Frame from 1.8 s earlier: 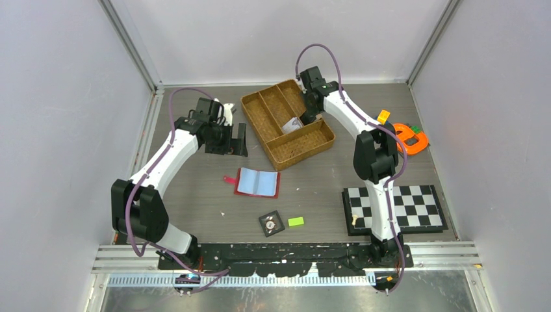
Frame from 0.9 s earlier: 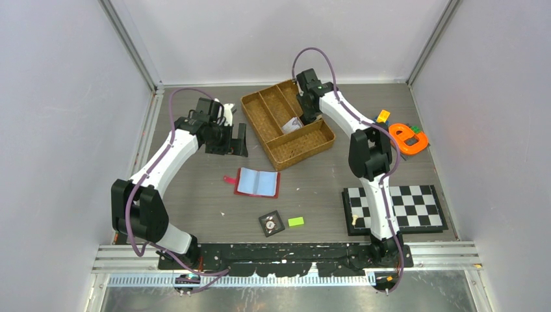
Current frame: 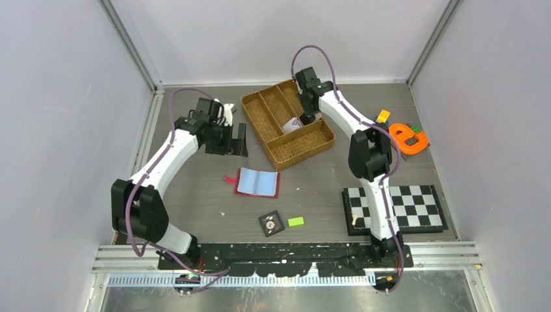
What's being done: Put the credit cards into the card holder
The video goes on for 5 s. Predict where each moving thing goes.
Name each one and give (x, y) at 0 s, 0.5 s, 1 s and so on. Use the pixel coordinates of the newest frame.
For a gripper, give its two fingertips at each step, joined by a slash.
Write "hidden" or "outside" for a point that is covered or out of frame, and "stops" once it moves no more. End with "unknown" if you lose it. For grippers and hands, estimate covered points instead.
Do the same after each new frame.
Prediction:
robot's right gripper: (314, 113)/(315, 113) (312, 111)/(313, 111) (311, 109)/(311, 109) (310, 109)/(310, 109) (309, 113)/(326, 107) (308, 115)/(324, 111) (310, 115)/(324, 113) (312, 114)/(325, 112) (316, 110)/(325, 109) (317, 109)/(319, 109) (318, 105)/(318, 105)

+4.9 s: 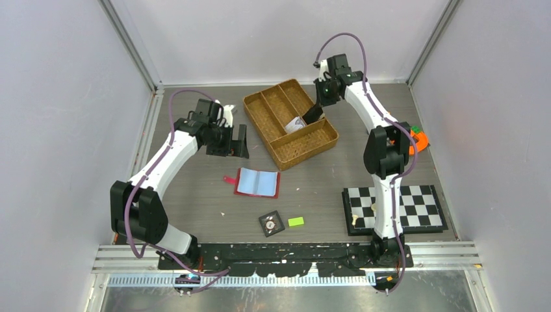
black credit card: (314, 112) (311, 112) (296, 141) (285, 169) (281, 167) (277, 155) (276, 152) (278, 161) (274, 173) (272, 185) (279, 192)
red card holder with blue sleeves: (257, 183) (257, 183) (257, 183) (257, 183) (257, 183) (257, 183) (257, 183) (257, 183) (257, 183) (260, 186) (273, 194)
robot's left gripper: (227, 155)/(248, 156) (228, 155)/(249, 156) (249, 154)/(265, 163) (273, 170)/(276, 175) (281, 176)/(281, 177) (272, 158)/(272, 158) (272, 155)/(272, 156) (246, 152)/(261, 154) (233, 173)/(245, 171) (238, 181)/(244, 180) (255, 190)/(256, 190)
robot's right gripper: (318, 106)/(319, 106) (315, 103)/(315, 103) (298, 134)/(299, 133) (283, 163)/(283, 163) (285, 159)/(294, 150) (287, 154)/(297, 149) (278, 149)/(280, 148) (280, 157)/(280, 157) (277, 177)/(277, 177) (272, 181)/(272, 181) (280, 189)/(280, 189)

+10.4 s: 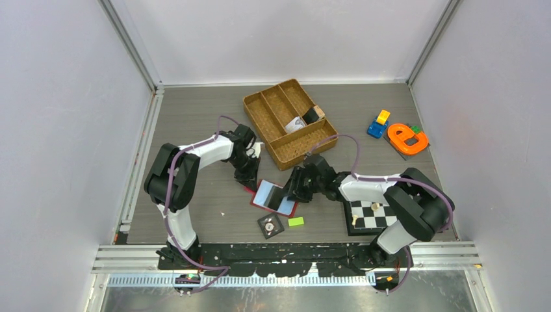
black credit card: (275, 198) (272, 197) (268, 195) stops
robot's left gripper: (256, 190)/(256, 190) (256, 190)/(256, 190) (256, 190)/(257, 190) (256, 190)/(256, 190) (238, 175)/(252, 176) (233, 170)/(250, 171) (232, 170)/(250, 171) (232, 170)/(250, 171) (234, 171)/(251, 172) stops
robot's right gripper: (280, 194)/(288, 198) (277, 196)/(280, 198) (270, 193)/(273, 195) (269, 190)/(277, 192) (306, 137)/(325, 141) (312, 113)/(332, 111) (311, 121)/(329, 117) (314, 120)/(331, 116) (318, 118)/(331, 114) (320, 114)/(329, 112) (322, 113)/(323, 113)

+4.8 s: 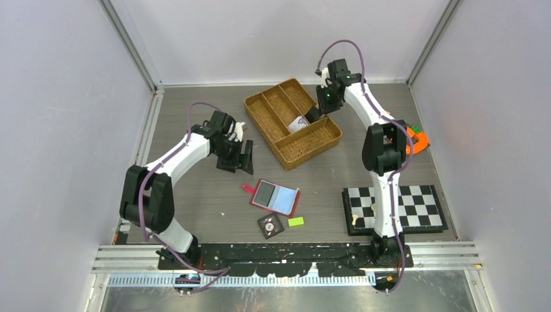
black credit card: (313, 114) (314, 114) (315, 113) (315, 112) (315, 112) (314, 113) (315, 113) (315, 113) (314, 112) (305, 115) (295, 116)
robot's right gripper: (321, 114)/(325, 113) (322, 112)/(322, 112) (323, 107)/(323, 107) (323, 106)/(323, 106) (326, 105)/(326, 105) (318, 108)/(318, 108) (318, 102)/(319, 102) (322, 100)/(323, 99) (325, 102)/(326, 102) (314, 97)/(315, 97) (303, 114)/(317, 110)

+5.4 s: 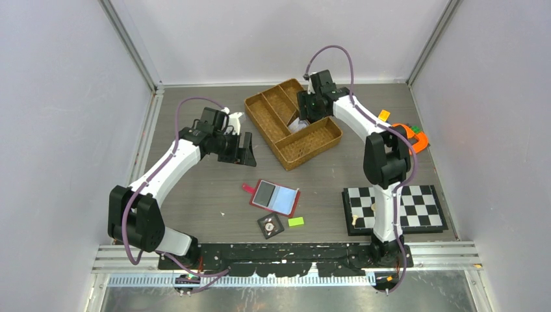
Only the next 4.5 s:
black credit card: (294, 117) (294, 117) (293, 118) (292, 119) (292, 118) (283, 99) (271, 115) (267, 136) (264, 165) (265, 189)
robot's left gripper: (240, 162)/(256, 164) (240, 162)/(256, 164) (240, 162)/(256, 164) (240, 162)/(256, 164) (238, 161)/(254, 163) (239, 144)/(256, 145) (262, 122)/(268, 120) (266, 122)/(267, 122) (264, 161)/(264, 161) (267, 186)/(268, 186)
robot's right gripper: (300, 118)/(316, 115) (299, 110)/(309, 112) (291, 114)/(301, 118) (289, 115)/(295, 118) (292, 116)/(292, 116) (287, 95)/(287, 95) (276, 113)/(276, 113) (276, 123)/(280, 124) (296, 168)/(304, 172) (294, 192)/(301, 195)

